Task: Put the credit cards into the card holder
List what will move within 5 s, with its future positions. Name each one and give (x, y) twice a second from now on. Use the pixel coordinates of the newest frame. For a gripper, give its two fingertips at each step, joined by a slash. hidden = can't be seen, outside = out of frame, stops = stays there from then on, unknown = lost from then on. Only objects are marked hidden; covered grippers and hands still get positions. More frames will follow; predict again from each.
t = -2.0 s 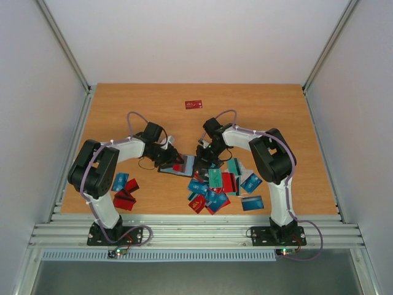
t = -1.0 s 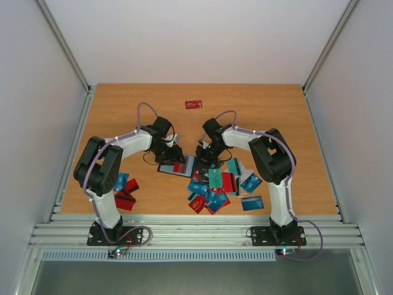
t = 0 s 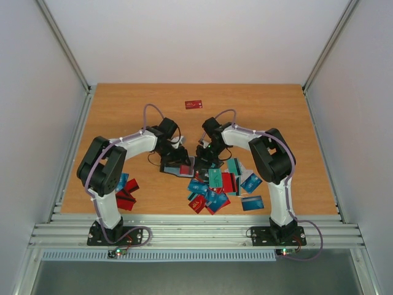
robot's left gripper: (181, 166)/(190, 165) (176, 164)/(184, 163) (175, 165)/(184, 164) (179, 162)/(181, 162) (180, 167)/(180, 167) (181, 167)/(181, 167) (178, 166)/(178, 166) stops
robot's right gripper: (194, 168)/(195, 169) (191, 165)/(195, 167) (189, 163)/(197, 166) (186, 161)/(192, 165) (187, 164)/(192, 168) stops

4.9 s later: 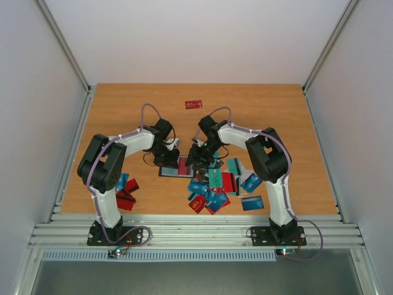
red card with black stripe: (184, 166) (184, 165) (184, 165) (183, 165) (176, 164) (171, 165) (170, 165) hidden hidden (170, 165) (170, 165)
red VIP card: (197, 203) (197, 203) (197, 203) (197, 203) (197, 203) (197, 203) (197, 203) (197, 203) (197, 203) (199, 205) (204, 213)
blue VIP card: (198, 187) (198, 187) (198, 187) (198, 187) (198, 187) (198, 187) (198, 187) (198, 187) hidden hidden (200, 195)
robot's left gripper: (178, 168)/(178, 168) (178, 168)/(178, 168) (178, 168)/(178, 168) (175, 165)/(175, 165) (162, 165)/(162, 165) (149, 170)/(150, 169) (161, 182)/(164, 182) (194, 185)/(198, 186) (203, 192)/(210, 193) (209, 202)/(216, 204) (214, 209)/(220, 211)
robot's right gripper: (186, 166)/(192, 169) (185, 166)/(191, 169) (182, 165)/(188, 167) (181, 165)/(188, 168) (174, 156)/(181, 158) (150, 154)/(158, 155) (205, 176)/(214, 178) (227, 191)/(237, 195) (224, 200)/(233, 206) (226, 202)/(235, 209) (226, 202)/(236, 210)

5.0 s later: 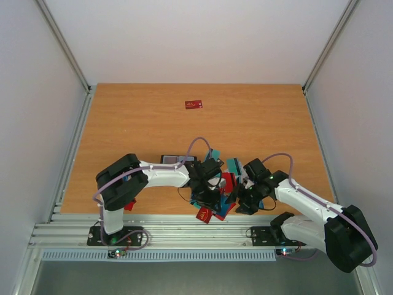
red VIP card: (204, 213) (204, 213) (204, 213) (204, 213) (204, 213) (204, 213) (206, 209) (209, 205) (209, 197) (205, 172) (196, 148)
robot's left gripper: (214, 209)/(220, 211) (202, 194)/(209, 196) (195, 201)/(201, 202) (192, 204)/(197, 206) (192, 207)/(197, 208) (196, 209)/(201, 210) (195, 207)/(199, 208) (189, 201)/(194, 203) (181, 196)/(187, 198) (166, 166)/(175, 167) (174, 152)/(183, 154)
robot's right gripper: (225, 203)/(236, 211) (216, 212)/(228, 218) (204, 217)/(216, 223) (201, 215)/(212, 221) (201, 216)/(210, 221) (202, 217)/(207, 220) (207, 216)/(210, 218) (207, 211)/(208, 212) (209, 203)/(210, 203) (205, 177)/(206, 177) (199, 157)/(200, 158)

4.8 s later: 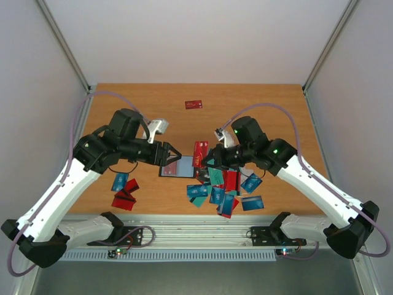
red VIP card: (200, 154) (188, 135) (178, 124) (176, 131) (173, 139) (173, 147) (173, 154) (173, 159) (173, 162) stops
robot's left gripper: (170, 154)/(180, 156) (174, 140)/(180, 140) (168, 124)/(171, 123) (172, 123)/(172, 123) (170, 133)/(170, 133) (172, 154)/(172, 154) (172, 155)/(172, 155) (172, 158)/(172, 158) (172, 161)/(172, 161) stops
robot's right gripper: (202, 163)/(202, 163) (192, 145)/(192, 145) (184, 135)/(184, 135) (181, 134)/(181, 134) (183, 141)/(188, 143) (183, 164)/(189, 166) (182, 164)/(186, 166) (189, 170)/(193, 171) (192, 173)/(194, 174) stops

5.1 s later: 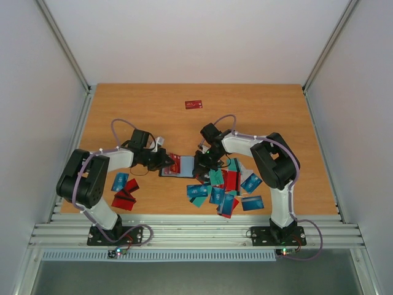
robot's left gripper: (174, 163)/(174, 163) (175, 163)/(175, 163) (176, 165)/(176, 165) (179, 164)/(179, 164) (179, 166)/(181, 165) (174, 166)/(182, 163) (168, 167)/(179, 164) (161, 159)/(172, 157) (163, 161)/(168, 160) (162, 167)/(164, 167) (166, 168)/(168, 168)
robot's right gripper: (193, 174)/(193, 174) (193, 174)/(193, 174) (193, 174)/(193, 174) (193, 174)/(193, 174) (193, 174)/(193, 174) (192, 173)/(193, 173) (191, 171)/(192, 171) (186, 161)/(188, 162) (187, 163)/(189, 163) (190, 167)/(191, 168) (191, 170)/(192, 170)

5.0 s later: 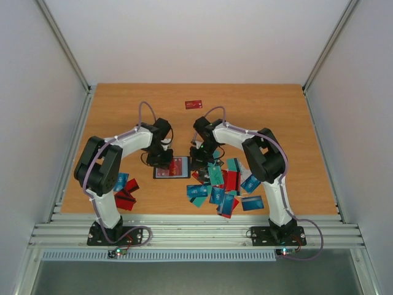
robot's left gripper: (166, 168)/(168, 168) (169, 168)/(172, 168) (170, 166)/(174, 166) (174, 165)/(176, 164) (175, 166)/(176, 166) (177, 167)/(177, 167) (174, 164)/(174, 164) (171, 166)/(171, 166) stops
robot's right gripper: (190, 170)/(192, 170) (190, 171)/(191, 171) (189, 170)/(192, 170) (182, 164)/(186, 166) (184, 167)/(188, 169) (183, 167)/(188, 169) (182, 166)/(187, 168) (182, 166)/(187, 168) (181, 166)/(186, 168) (180, 166)/(185, 168) (179, 169)/(184, 170)

